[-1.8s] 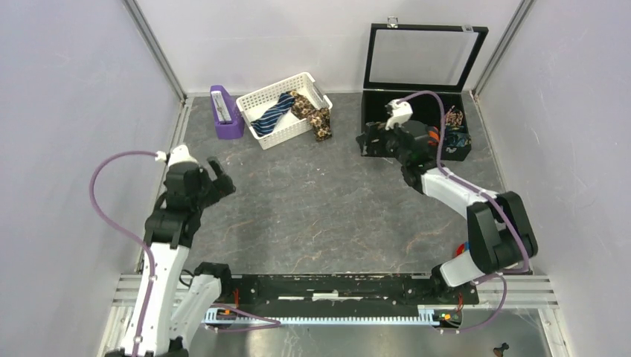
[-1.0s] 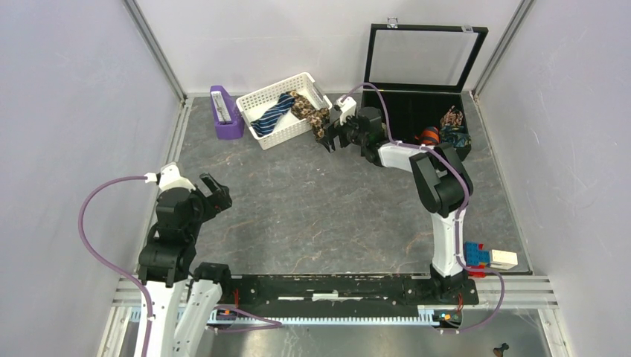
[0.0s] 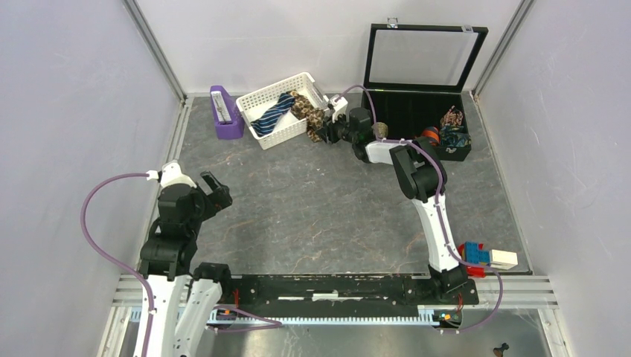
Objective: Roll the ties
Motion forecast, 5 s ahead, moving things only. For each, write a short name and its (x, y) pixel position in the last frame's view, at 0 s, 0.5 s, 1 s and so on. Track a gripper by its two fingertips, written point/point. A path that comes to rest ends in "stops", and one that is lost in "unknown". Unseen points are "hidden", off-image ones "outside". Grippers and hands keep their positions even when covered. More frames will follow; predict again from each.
brown floral tie: (311, 114) (315, 130) (320, 147) (325, 167) (326, 180) (329, 201) (325, 204) (327, 206) (328, 207) (326, 203) (320, 198)
white plastic basket: (284, 109) (289, 111) (294, 113) (300, 115) stops
blue striped tie: (272, 114) (278, 115) (284, 115) (291, 115) stops
robot's left gripper: (199, 201)/(225, 187) (198, 201)/(225, 187) (198, 201)/(224, 187) (202, 200)/(228, 187) (210, 198)/(235, 186) (250, 197)/(272, 188) (254, 200)/(278, 195) (288, 224)/(304, 224) (334, 240)/(343, 242) (349, 250)/(357, 251) (304, 236)/(311, 235)
robot's right gripper: (316, 131)/(321, 127) (317, 130)/(317, 130) (326, 153)/(326, 153) (334, 207)/(334, 207) (337, 214)/(337, 214) (333, 248)/(333, 247) (306, 260)/(314, 246) (342, 235)/(360, 218) (348, 192)/(365, 183) (360, 186)/(376, 179) (351, 195)/(366, 186)

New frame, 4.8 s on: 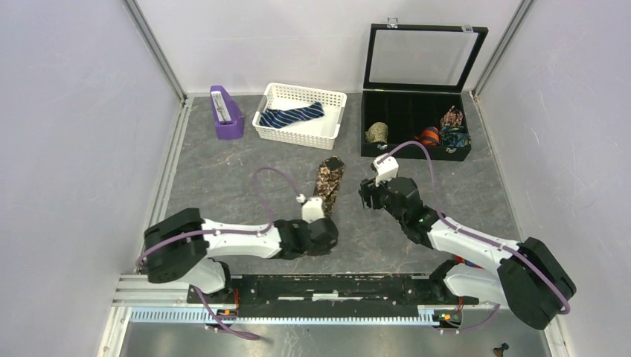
brown floral tie: (323, 200) (313, 195) (304, 190) (309, 190) (328, 199) (328, 200) (328, 200) (328, 198) (319, 195) (299, 201) (284, 205)
robot's left gripper: (321, 244)/(329, 244) (279, 224)/(286, 222) (268, 218)/(275, 215) (270, 214)/(277, 212) (295, 223)/(304, 223) (291, 206)/(316, 209) (251, 207)/(278, 209) (238, 208)/(265, 211) (236, 208)/(263, 210) (223, 207)/(248, 208) (204, 209)/(225, 207)
robot's right gripper: (360, 190)/(376, 182) (330, 180)/(343, 172) (330, 176)/(339, 171) (336, 187)/(344, 184) (359, 205)/(372, 200) (361, 191)/(374, 187) (363, 193)/(370, 192) (363, 180)/(363, 180) (341, 155)/(341, 155) (253, 146)/(253, 146) (211, 190)/(211, 190)

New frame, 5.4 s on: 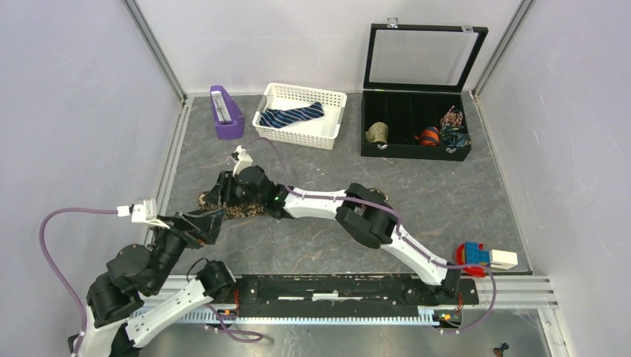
robot's left gripper: (202, 209)/(224, 207) (203, 209)/(226, 206) (217, 206)/(245, 203) (217, 206)/(245, 202) (216, 206)/(245, 202) (216, 206)/(245, 202) (215, 206)/(244, 202) (231, 208)/(260, 203) (248, 217)/(272, 211) (257, 212)/(275, 206) (272, 206)/(283, 202)
robot's right gripper: (204, 198)/(214, 197) (231, 194)/(252, 184) (325, 206)/(345, 189) (340, 205)/(352, 189) (350, 195)/(353, 192) (365, 197)/(365, 197) (364, 201)/(364, 201) (362, 196)/(376, 196) (378, 194)/(394, 193) (339, 202)/(348, 197) (349, 199)/(357, 197)

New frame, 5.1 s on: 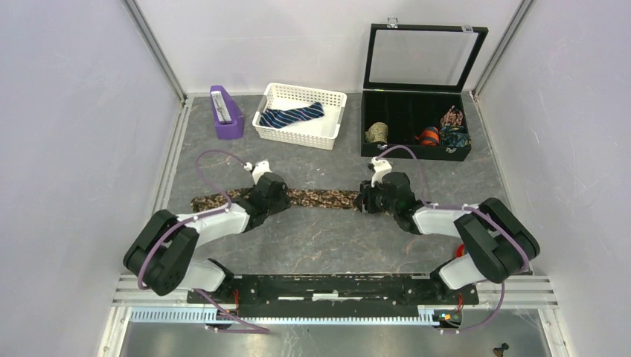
brown floral tie: (295, 197) (317, 201) (332, 204) (329, 204) (330, 201) stops
robot's left gripper: (279, 203)/(289, 200) (322, 210)/(332, 210) (276, 201)/(298, 197) (260, 225)/(270, 221) (263, 201)/(272, 196) (260, 189)/(275, 183) (251, 182)/(262, 175) (251, 181)/(260, 174) (247, 183)/(261, 174) (250, 179)/(258, 173) (254, 175)/(254, 175)
robot's right gripper: (355, 201)/(363, 198) (389, 206)/(399, 205) (387, 198)/(398, 197) (379, 198)/(390, 196) stops

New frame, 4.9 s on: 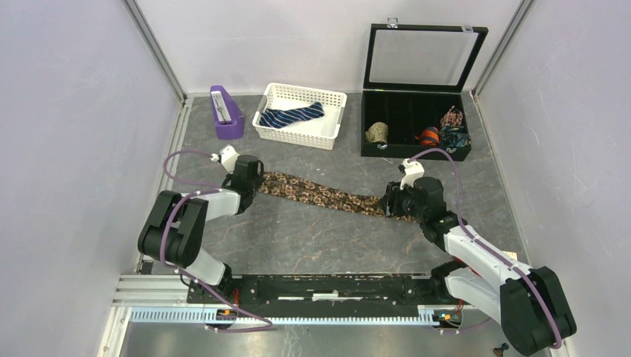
robot's left gripper: (254, 175)/(254, 175) (251, 169)/(251, 169) (242, 178)/(242, 178) (241, 193)/(241, 193) (229, 195)/(237, 187) (264, 207)/(264, 207) (292, 209)/(292, 209) (298, 203)/(298, 203) (295, 206)/(297, 206) (266, 192)/(273, 189) (247, 192)/(251, 190)
robot's right gripper: (379, 201)/(390, 198) (379, 201)/(390, 198) (379, 201)/(390, 198) (375, 201)/(385, 199) (349, 192)/(358, 188) (312, 172)/(317, 169) (313, 184)/(315, 183) (312, 195)/(314, 194) (308, 186)/(313, 182) (316, 194)/(321, 190) (322, 202)/(325, 200)

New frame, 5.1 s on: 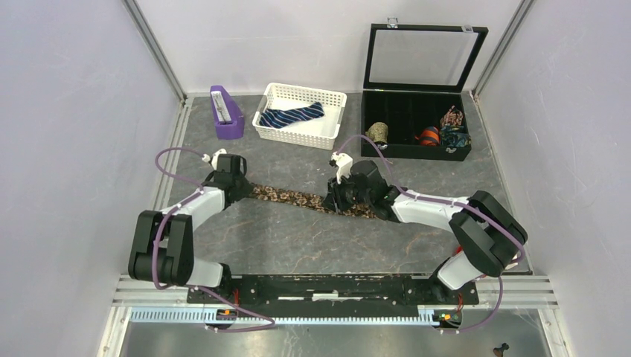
robot's left gripper: (246, 191)/(249, 188) (244, 171)/(247, 169) (235, 186)/(238, 183) (224, 193)/(235, 183) (207, 203)/(215, 191) (216, 204)/(220, 195) (215, 201)/(222, 189) (221, 199)/(226, 191) (223, 194)/(223, 194) stops
robot's right gripper: (322, 204)/(326, 201) (323, 205)/(326, 203) (324, 207)/(328, 204) (325, 207)/(328, 205) (325, 206)/(328, 204) (327, 209)/(330, 207) (326, 209)/(329, 207) (326, 210)/(329, 207) (326, 209)/(328, 207) (306, 206)/(308, 205) (254, 196)/(254, 196)

